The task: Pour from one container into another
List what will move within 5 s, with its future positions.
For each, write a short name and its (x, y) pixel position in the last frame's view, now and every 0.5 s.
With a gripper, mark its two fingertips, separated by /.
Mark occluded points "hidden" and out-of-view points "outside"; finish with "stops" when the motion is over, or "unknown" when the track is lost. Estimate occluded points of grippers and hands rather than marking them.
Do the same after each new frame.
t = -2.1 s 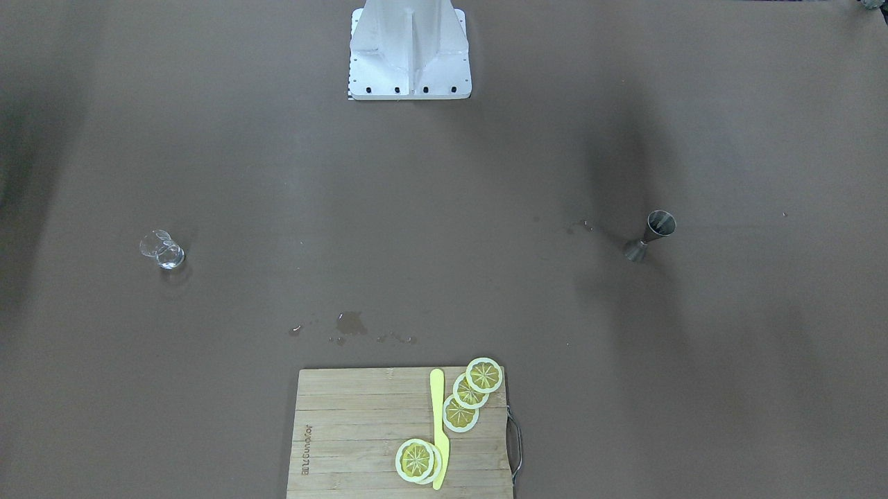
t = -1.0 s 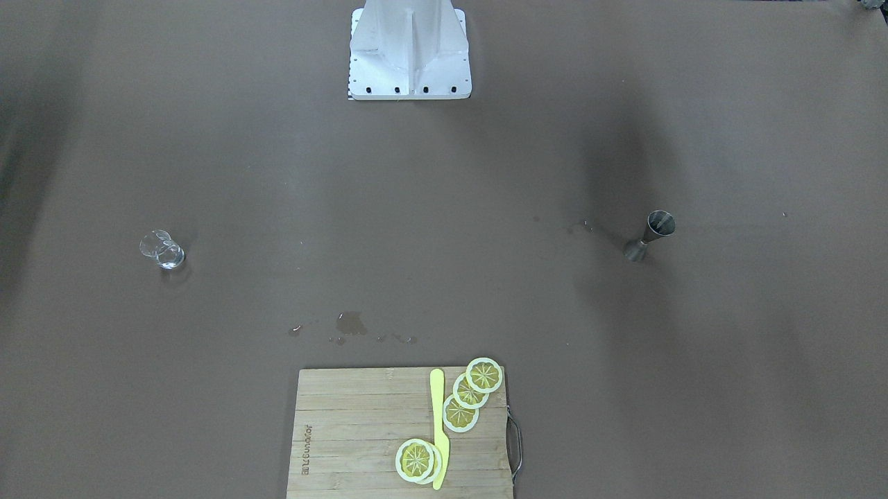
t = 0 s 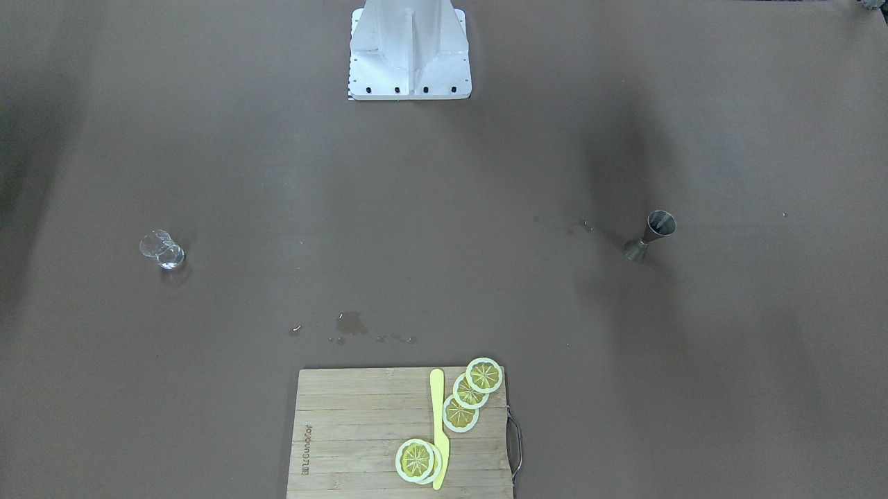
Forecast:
robot's left gripper: outside outside outside outside outside/(852, 141) (864, 139)/(811, 140) (826, 153)/(773, 156) (795, 160)/(743, 164) (752, 162)/(701, 167) (715, 166)/(666, 170) (676, 186)/(628, 189)
robot's right gripper: outside outside outside outside (30, 237)/outside (75, 234)/(41, 280) (87, 242)/(60, 290) (99, 246)/(72, 295) (112, 246)/(87, 295) (114, 246)/(90, 295) (125, 238)/(104, 287)

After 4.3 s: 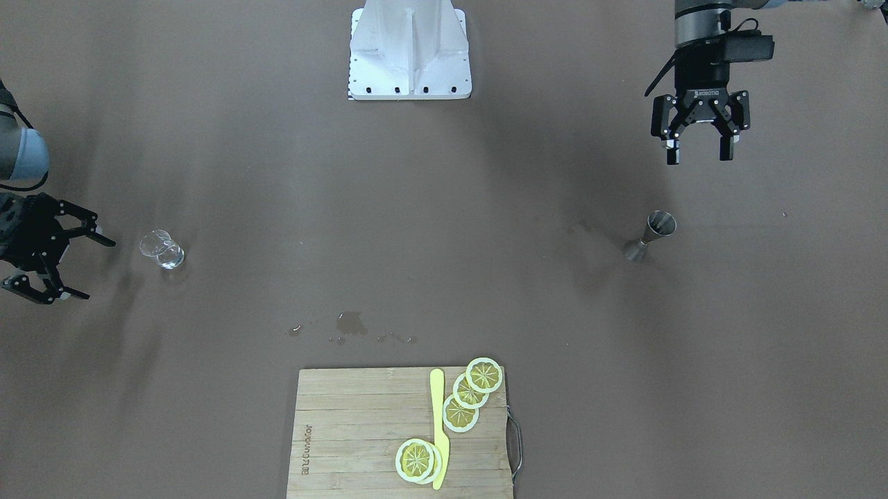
robot's left gripper: (726, 162)/(676, 166) (690, 178)/(642, 182) (665, 193)/(619, 197) (663, 204)/(618, 208) (665, 208)/(620, 212) (662, 211)/(617, 214) (663, 217)/(618, 221) (660, 230)/(616, 235) (658, 234)/(616, 239) (657, 239)/(622, 243) (663, 242)/(628, 246)
robot's right gripper: (112, 246)/(88, 295) (118, 243)/(95, 291) (131, 234)/(114, 281) (134, 227)/(120, 273) (135, 222)/(123, 269) (145, 233)/(133, 279) (156, 234)/(145, 281) (166, 228)/(157, 274) (166, 227)/(157, 272) (168, 231)/(160, 272) (171, 239)/(166, 265)

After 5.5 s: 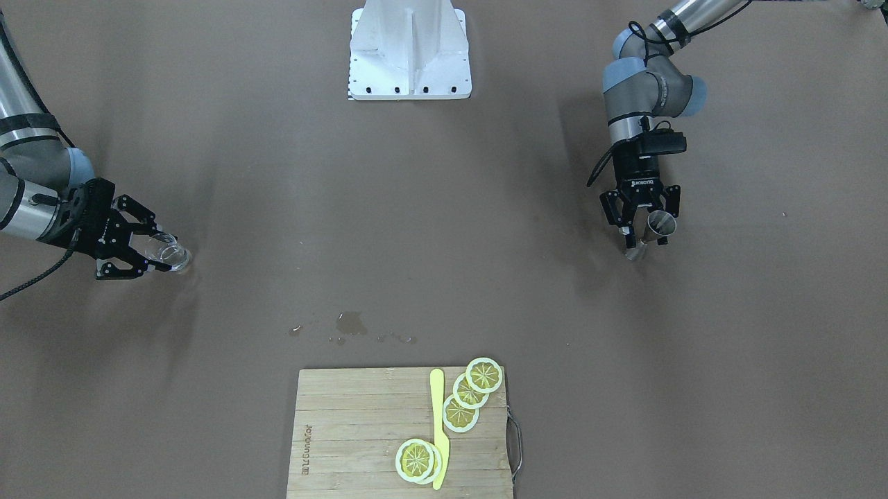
small clear glass: (168, 254) (172, 269) (175, 282) (177, 287) (178, 292) (182, 290) (195, 291) (213, 280) (236, 244) (258, 230) (279, 234)
steel jigger: (651, 236) (651, 236) (651, 235) (651, 235) (651, 234) (652, 232) (630, 231) (595, 235) (550, 247) (507, 257) (465, 266)
robot's left gripper: (663, 245)/(633, 248) (666, 248)/(637, 251) (659, 249)/(630, 252) (660, 251)/(631, 254) (663, 251)/(634, 253) (657, 254)/(646, 255) (636, 253)/(624, 253) (597, 259)/(584, 259) (561, 275)/(548, 275) (521, 285)/(507, 286) (478, 298)/(464, 299)
robot's right gripper: (175, 242)/(171, 266) (179, 253)/(170, 279) (198, 278)/(185, 305) (207, 289)/(192, 317) (200, 286)/(184, 315) (199, 280)/(182, 310) (208, 277)/(190, 308) (231, 275)/(212, 306) (252, 236)/(232, 268) (278, 214)/(263, 248) (288, 225)/(278, 259)

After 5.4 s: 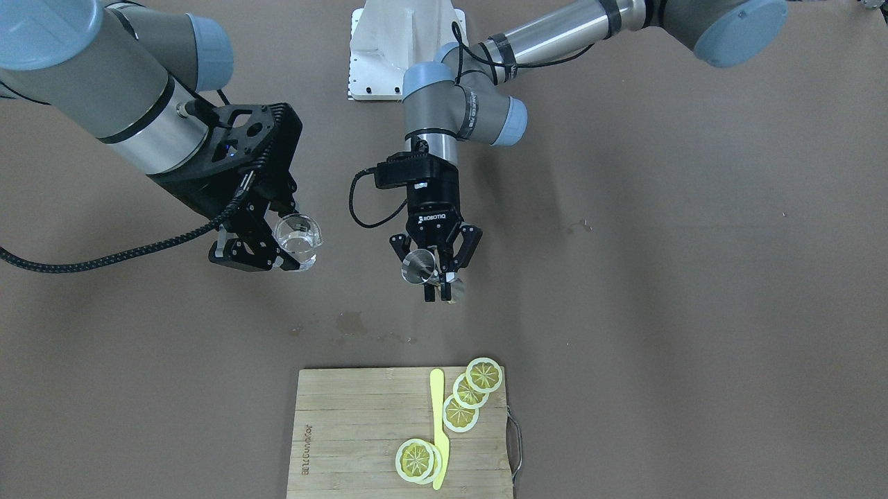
small clear glass: (296, 241) (291, 234) (287, 227) (285, 222) (286, 219) (287, 216) (289, 215) (291, 214) (292, 214) (295, 215) (300, 219)
steel jigger: (431, 274) (408, 269) (385, 264) (372, 261) (370, 258) stops
robot's left gripper: (445, 302)/(432, 303) (416, 300)/(403, 301) (394, 292)/(382, 293) (387, 289)/(375, 290) (385, 285)/(373, 286) stops
robot's right gripper: (306, 234)/(296, 268) (301, 228)/(292, 262) (290, 218)/(283, 253) (286, 209)/(279, 244) (286, 206)/(278, 242) (287, 210)/(278, 246) (290, 207)/(282, 243) (293, 202)/(287, 237) (291, 202)/(287, 237) (296, 202)/(293, 237) (302, 205)/(301, 240)

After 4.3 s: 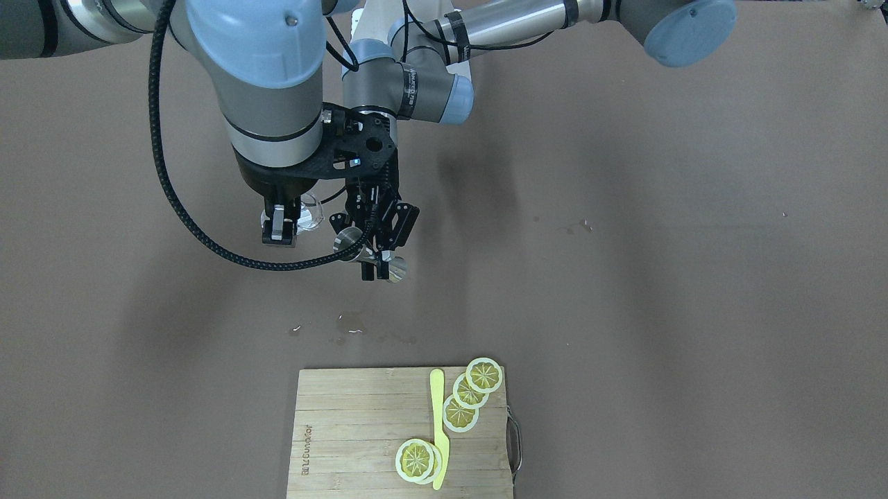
small clear glass: (293, 213) (298, 218) (302, 222) (302, 224) (301, 225) (304, 228) (308, 232) (312, 234) (315, 235) (310, 234) (300, 231)
robot's right gripper: (293, 203)/(290, 238) (302, 204)/(300, 239) (304, 208)/(303, 243) (299, 211)/(299, 247) (293, 210)/(295, 246) (301, 209)/(303, 245) (303, 214)/(305, 249) (306, 215)/(309, 250) (307, 217)/(310, 253) (308, 219)/(312, 255) (315, 219)/(320, 255)

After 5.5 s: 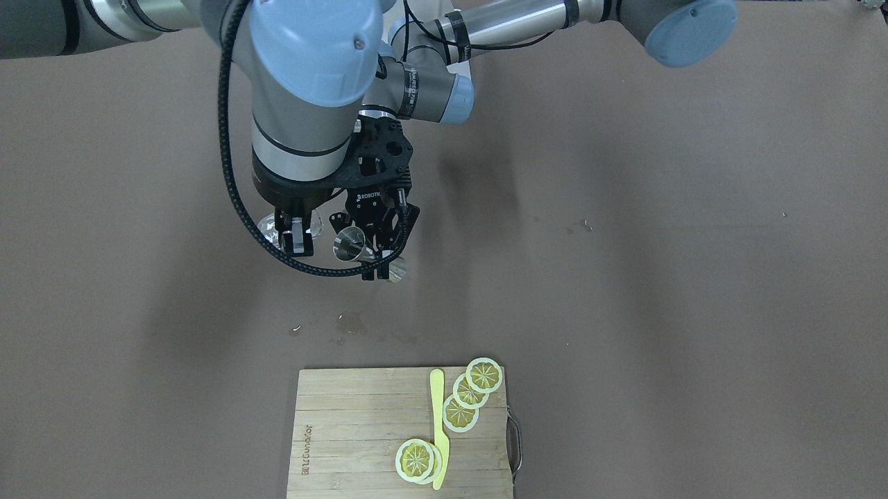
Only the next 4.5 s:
small clear glass: (290, 227) (241, 232) (192, 238) (155, 253) (117, 268) (84, 278) (61, 277) (59, 283) (59, 290) (60, 297)
steel jigger: (369, 254) (365, 251) (364, 248) (404, 249) (443, 250) (492, 249) (564, 241) (597, 237) (625, 235) (653, 232)
robot's left gripper: (383, 280)/(371, 282) (382, 280)/(369, 281) (377, 277)/(364, 277) (390, 280)/(376, 280) (436, 278)/(423, 276) (494, 279)/(481, 277) (564, 271)/(551, 268) (620, 270)/(607, 267) (650, 262)/(637, 259) (658, 258)/(644, 256)
robot's right gripper: (287, 214)/(291, 250) (242, 208)/(244, 242) (196, 224)/(197, 256) (148, 237)/(148, 268) (110, 266)/(108, 296) (96, 263)/(91, 294) (72, 263)/(65, 292) (61, 270)/(53, 300) (66, 286)/(56, 316) (73, 284)/(61, 315)

